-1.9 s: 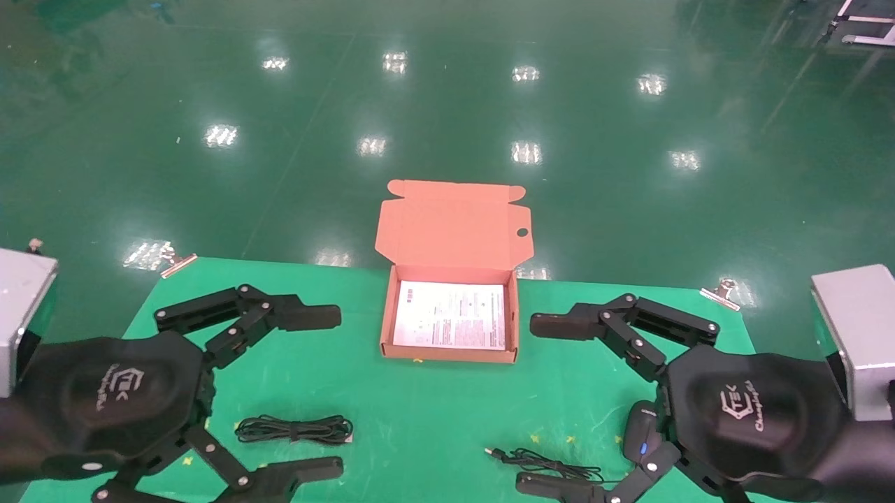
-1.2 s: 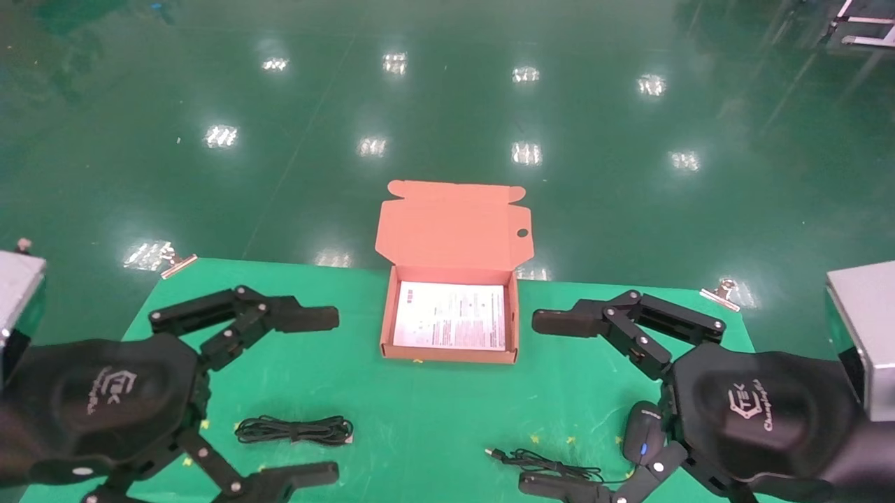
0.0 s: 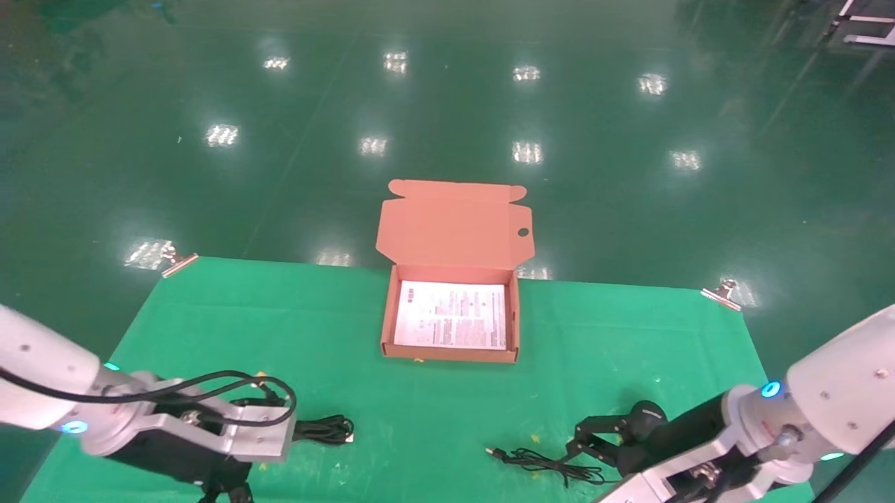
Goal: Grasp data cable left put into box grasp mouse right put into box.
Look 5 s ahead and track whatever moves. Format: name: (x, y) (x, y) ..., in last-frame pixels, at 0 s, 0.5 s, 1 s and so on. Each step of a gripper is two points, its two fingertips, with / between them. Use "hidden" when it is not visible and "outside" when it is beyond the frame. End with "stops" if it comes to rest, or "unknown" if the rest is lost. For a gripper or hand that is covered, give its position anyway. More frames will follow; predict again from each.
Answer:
black bundled data cable: (294, 429) (294, 429) (294, 429) (294, 429) (294, 429) (296, 433) (299, 444) (301, 444) (296, 333) (346, 192) (335, 117)
black wired mouse: (643, 433) (643, 433) (643, 433) (643, 433) (643, 433) (643, 433) (643, 433) (643, 433) (613, 359) (539, 210) (469, 159)
robot's left gripper: outside/(300, 454) (279, 487)/(289, 426) (294, 480)/(296, 424) (299, 477)/(297, 424) (299, 477)/(296, 425) (300, 473)/(298, 431) (302, 463)/(301, 442) (303, 449)/(303, 443) (304, 347)/(304, 343) (338, 210)/(338, 206) (331, 127)/(330, 123)
robot's right gripper: outside/(571, 470) (626, 489)/(593, 428) outside/(582, 443) outside/(568, 446) (580, 499)/(562, 443) (580, 495)/(565, 450) (575, 484)/(568, 462) (574, 460)/(572, 454) (581, 314)/(581, 310) (512, 146)/(512, 143) (467, 76)/(467, 72)

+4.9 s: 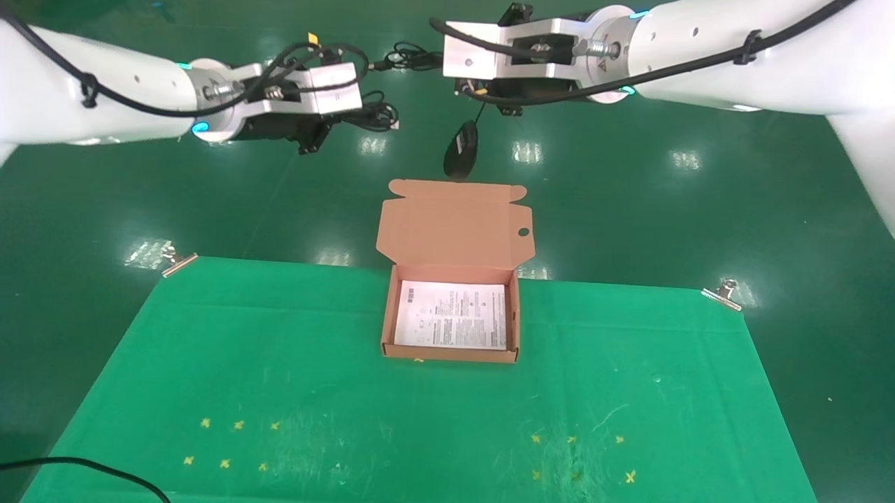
black bundled data cable: (343, 113) (306, 131) (285, 142) (269, 151) (270, 151) (270, 151) (270, 151) (343, 200) (394, 256) (438, 301) (449, 303)
black wired mouse: (461, 151) (499, 191) (469, 243) (441, 290) (424, 317) (428, 331) (434, 333) (443, 335) stops
robot's left gripper: (335, 135)/(335, 131) (299, 133)/(299, 129) (258, 153)/(257, 149) (256, 155)/(255, 151) (256, 155)/(255, 151) (255, 155)/(255, 151) (276, 170)/(275, 166) (349, 212)/(348, 208) (408, 265)/(408, 262) (440, 308)/(439, 305) (445, 313)/(445, 309)
robot's right gripper: (471, 81)/(471, 77) (457, 99)/(458, 96) (433, 170)/(433, 167) (410, 237)/(410, 234) (401, 273)/(402, 271) (445, 293)/(445, 290) (456, 299)/(456, 294) (494, 282)/(498, 269) (576, 289)/(585, 254) (624, 302)/(636, 251) (635, 303)/(648, 249)

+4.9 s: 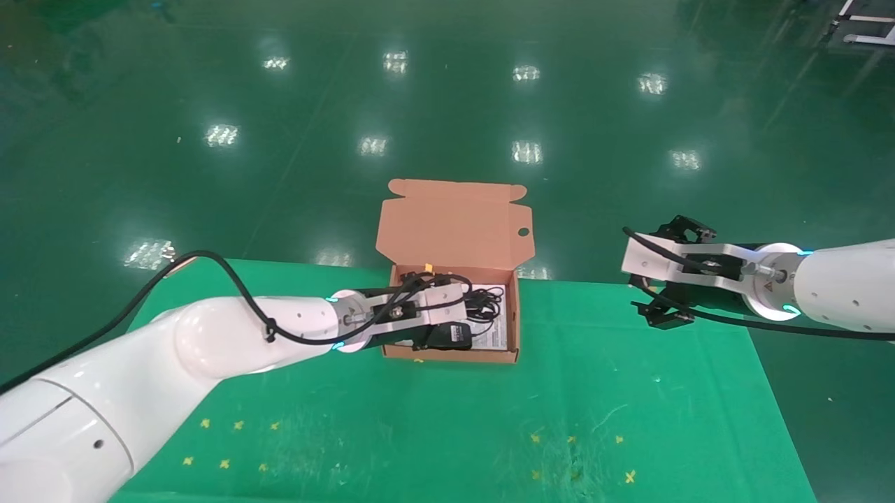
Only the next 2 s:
robot's left gripper: (445, 313)/(445, 309) (444, 290)/(442, 279) (438, 256)/(430, 226) (441, 296)/(421, 251) (437, 314)/(412, 262)
robot's right gripper: (635, 303)/(648, 249) (639, 278)/(651, 223) (641, 265)/(647, 207) (599, 336)/(611, 280) (562, 382)/(576, 323)

